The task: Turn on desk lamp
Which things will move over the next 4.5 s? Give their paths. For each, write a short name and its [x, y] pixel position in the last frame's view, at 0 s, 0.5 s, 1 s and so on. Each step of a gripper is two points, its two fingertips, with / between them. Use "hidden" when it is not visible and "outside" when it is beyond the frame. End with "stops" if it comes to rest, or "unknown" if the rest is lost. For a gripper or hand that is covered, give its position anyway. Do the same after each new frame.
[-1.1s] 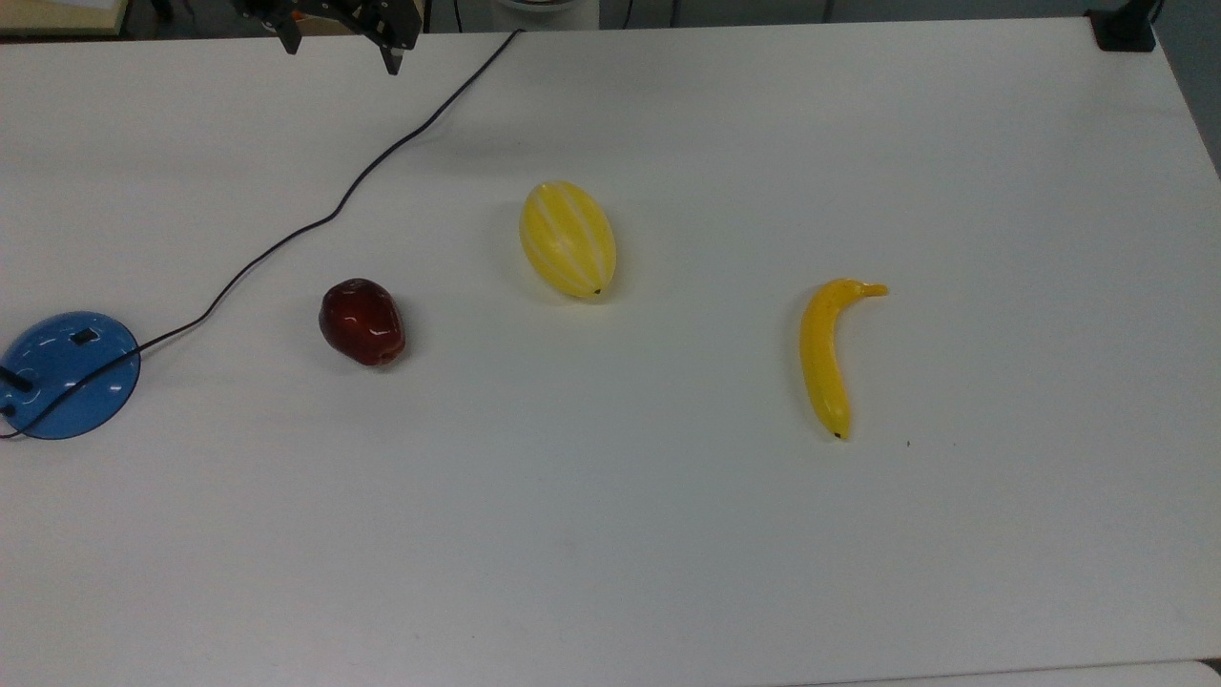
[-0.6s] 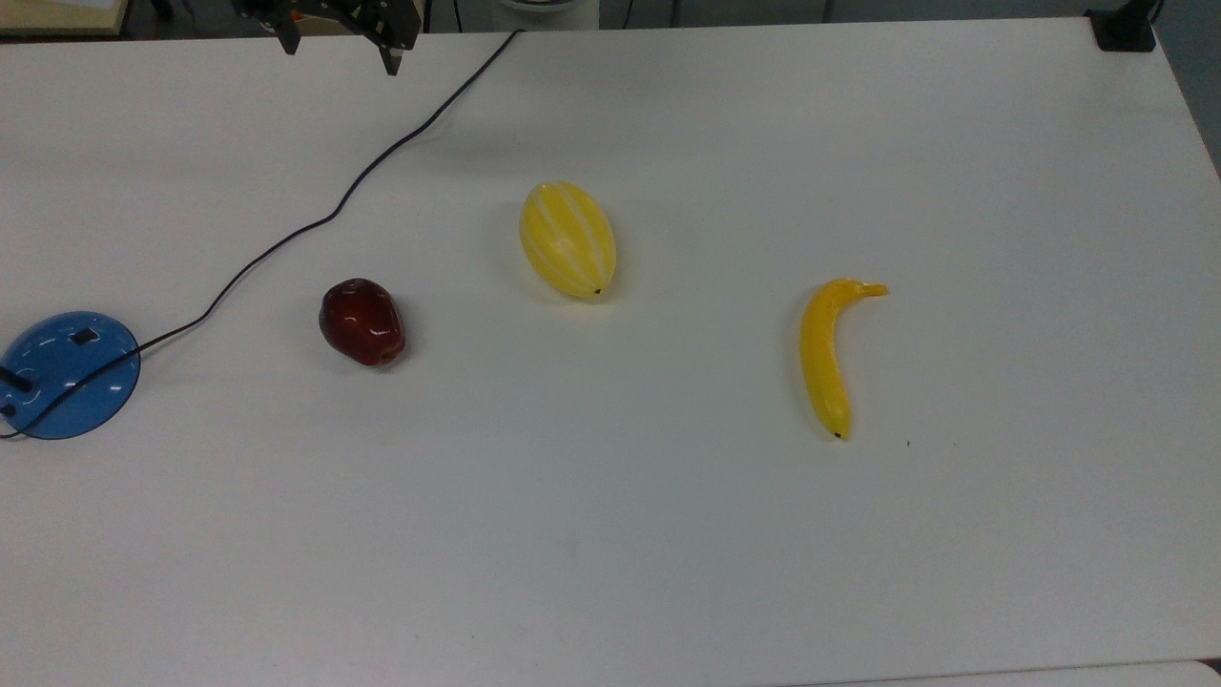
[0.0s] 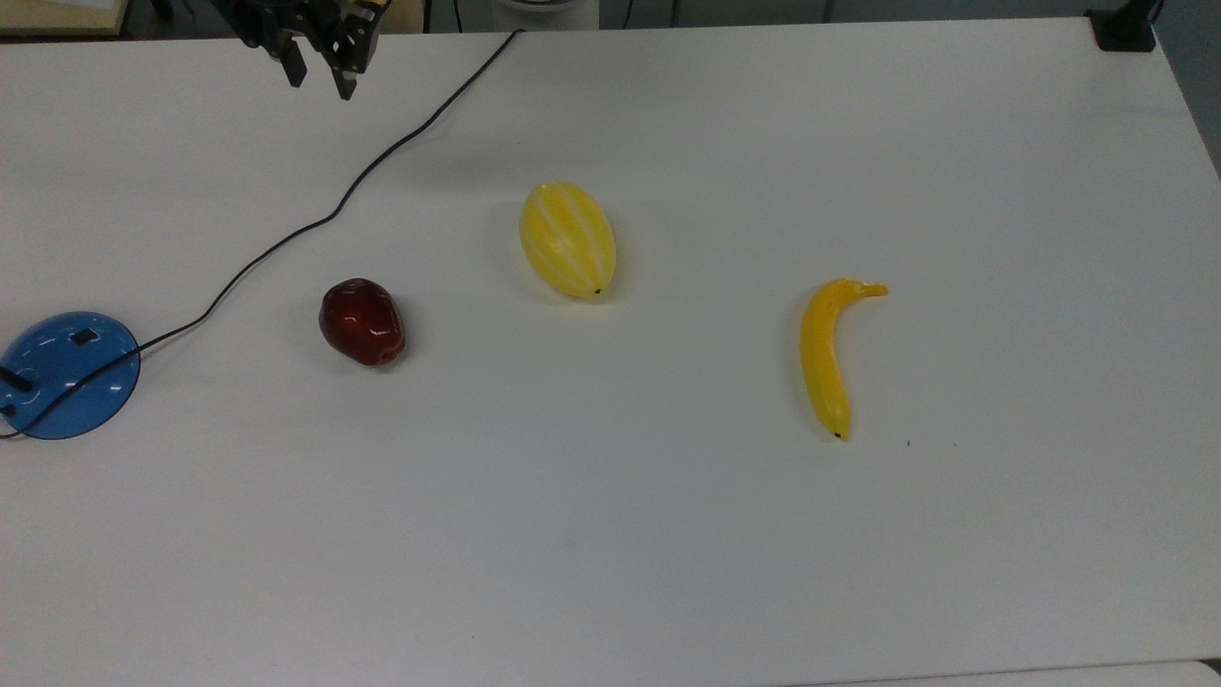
gripper: [298, 80]/[346, 92] [248, 171]/[258, 175] [146, 236]/[152, 242] [71, 304]/[76, 310] [65, 322]/[70, 328] [70, 327]/[75, 333] [69, 338]/[75, 344] [64, 345]/[70, 351] [63, 338]/[76, 351] [184, 243]/[244, 283]

